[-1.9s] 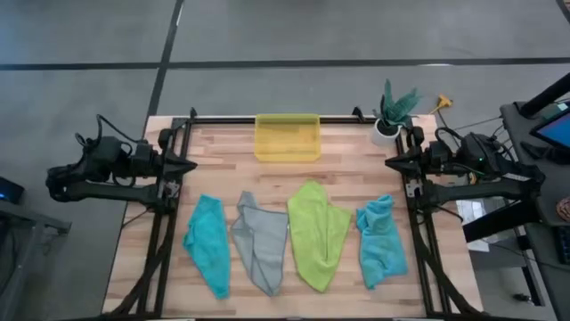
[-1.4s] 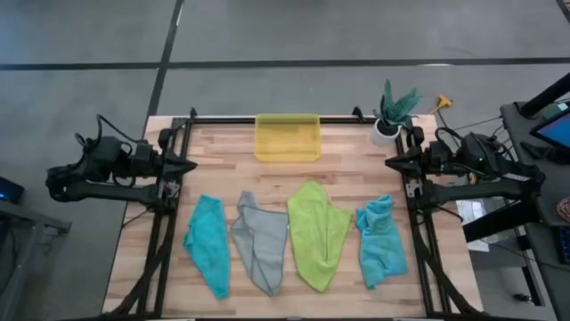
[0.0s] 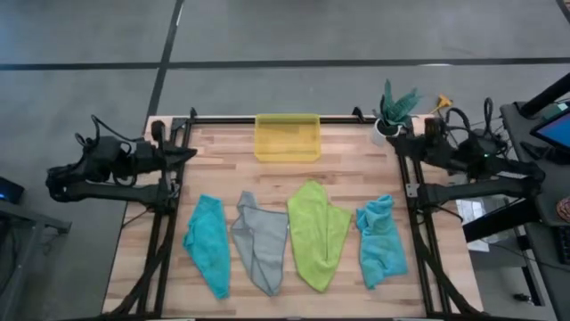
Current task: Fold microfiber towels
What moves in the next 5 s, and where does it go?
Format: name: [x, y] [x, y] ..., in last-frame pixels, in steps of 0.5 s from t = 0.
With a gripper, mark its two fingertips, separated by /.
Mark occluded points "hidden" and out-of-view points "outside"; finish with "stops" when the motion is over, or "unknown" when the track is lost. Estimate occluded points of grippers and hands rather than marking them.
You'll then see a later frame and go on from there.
robot's left gripper: [209, 155]/[209, 155] [215, 152]/[215, 152] [214, 141]/[214, 141] [236, 161]/[236, 161] [236, 182]/[238, 188] [234, 194]/[236, 205] [243, 193]/[238, 204] [242, 202]/[237, 211] [246, 202]/[242, 212] [253, 202]/[251, 210] [248, 199]/[248, 199]
robot's right gripper: [382, 135]/[382, 135] [305, 155]/[305, 155] [264, 150]/[265, 150] [269, 152]/[269, 151] [317, 151]/[320, 143] [332, 156]/[336, 146] [337, 162]/[343, 156] [336, 166]/[342, 161] [336, 169]/[340, 163] [336, 170]/[340, 164] [340, 179]/[344, 173]

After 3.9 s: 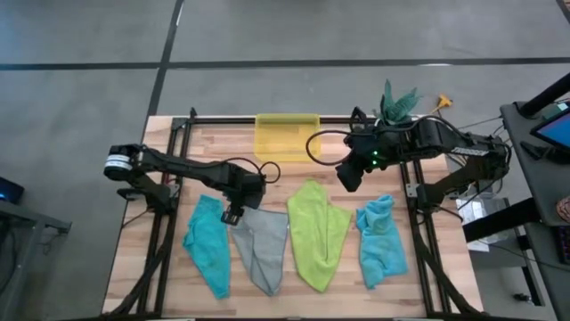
lime green towel: [318, 234] [318, 234] [318, 234] [318, 234] [318, 234] [318, 234] [324, 232] [348, 227] [356, 218] stops
robot's left gripper: [247, 201]/[243, 211] [251, 202]/[249, 212] [251, 200]/[251, 200] [242, 198]/[242, 203] [235, 190]/[236, 196] [231, 189]/[232, 195] [231, 191]/[232, 196] [232, 191]/[234, 197] [241, 191]/[243, 196] [240, 205]/[240, 211] [238, 205]/[237, 212]
robot's right gripper: [336, 168]/[341, 163] [337, 170]/[340, 164] [340, 178]/[344, 173] [318, 188]/[321, 182] [307, 206]/[307, 205] [308, 213]/[308, 213] [323, 216]/[323, 216] [365, 211]/[365, 211] [382, 201]/[382, 201] [326, 178]/[327, 178] [317, 191]/[317, 191]

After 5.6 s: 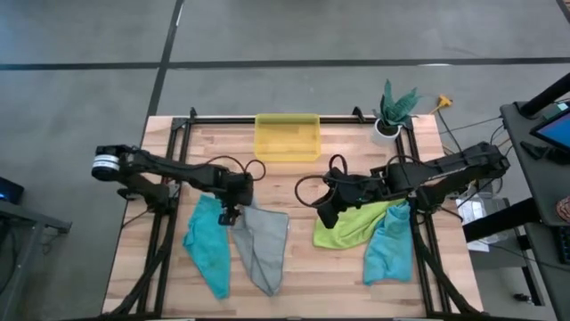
gray towel: [261, 242] [262, 238] [261, 218] [260, 207] [261, 208] [248, 212] [252, 213] [252, 210] [243, 208] [244, 202] [245, 197]
robot's left gripper: [243, 203]/[240, 215] [252, 204]/[252, 204] [253, 187]/[253, 187] [253, 186]/[253, 186] [251, 191]/[251, 191] [247, 186]/[247, 186] [242, 193]/[242, 193] [244, 191]/[244, 191] [237, 176]/[237, 176] [240, 175]/[240, 175] [239, 171]/[239, 171]
robot's right gripper: [312, 205]/[312, 205] [313, 206]/[313, 206] [302, 200]/[304, 196] [284, 187]/[285, 174] [265, 192]/[263, 177] [264, 196]/[262, 182] [270, 184]/[268, 170] [265, 190]/[262, 177] [266, 189]/[265, 182] [265, 179]/[263, 170] [265, 181]/[264, 175]

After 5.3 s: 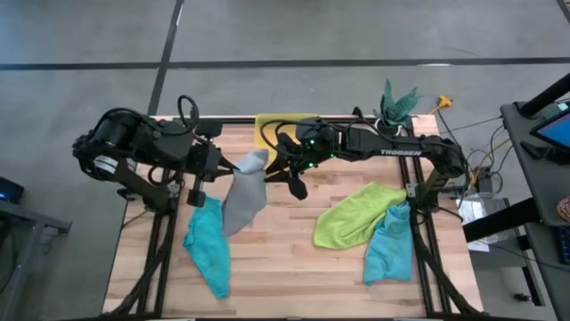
gray towel: [246, 193] [249, 197] [253, 200] [258, 200] [251, 196] [256, 193] [255, 188] stops
robot's left gripper: [239, 171]/[239, 171] [241, 173]/[241, 173] [242, 176]/[242, 176] [247, 174]/[247, 174] [248, 166]/[248, 166] [247, 159]/[247, 159] [245, 154]/[245, 154] [237, 152]/[237, 152] [232, 154]/[232, 154] [227, 154]/[227, 154] [226, 154]/[226, 154]
robot's right gripper: [265, 180]/[264, 175] [260, 176]/[258, 164] [257, 173]/[254, 158] [252, 183]/[247, 169] [254, 186]/[250, 173] [256, 195]/[252, 182] [258, 202]/[255, 190] [262, 204]/[259, 195] [264, 199]/[262, 193] stops

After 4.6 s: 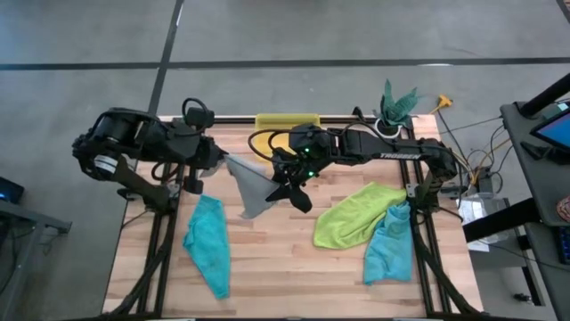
gray towel: [252, 185] [252, 185] [250, 189] [252, 191] [256, 192] [272, 177] [277, 172] [275, 174] [280, 177] [273, 177] [261, 185]
robot's left gripper: [227, 154]/[227, 154] [226, 154]/[226, 154] [228, 156]/[228, 156] [227, 164]/[227, 164] [223, 174]/[223, 174] [223, 177]/[223, 177] [224, 179]/[224, 179] [222, 172]/[222, 172] [222, 165]/[222, 165] [217, 164]/[217, 164] [210, 159]/[210, 159]
robot's right gripper: [267, 200]/[265, 194] [268, 200]/[266, 194] [267, 195]/[267, 195] [274, 198]/[274, 198] [278, 184]/[278, 184] [289, 157]/[289, 157] [294, 150]/[294, 150] [292, 165]/[292, 165] [297, 150]/[297, 150] [295, 173]/[295, 173] [296, 175]/[296, 175]

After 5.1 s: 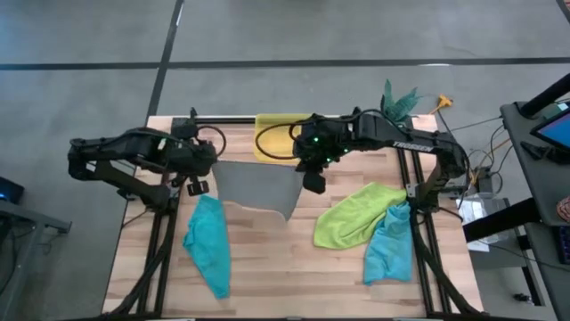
gray towel: [258, 186] [256, 168] [267, 195] [265, 219] [268, 229] [271, 238] [274, 247] [272, 234] [270, 220] [268, 209] [268, 207]
robot's left gripper: [210, 159]/[210, 159] [219, 169]/[219, 169] [220, 209]/[220, 209] [213, 218]/[213, 218] [218, 182]/[218, 182] [208, 233]/[208, 233] [225, 216]/[225, 216] [223, 204]/[223, 204] [223, 190]/[223, 190] [220, 176]/[220, 176] [221, 175]/[221, 175]
robot's right gripper: [297, 169]/[297, 169] [302, 154]/[302, 154] [305, 218]/[305, 218] [304, 215]/[304, 215] [307, 170]/[307, 170] [307, 235]/[307, 235] [308, 207]/[308, 207] [305, 197]/[305, 197] [304, 176]/[304, 176] [302, 172]/[302, 172] [306, 178]/[306, 178]

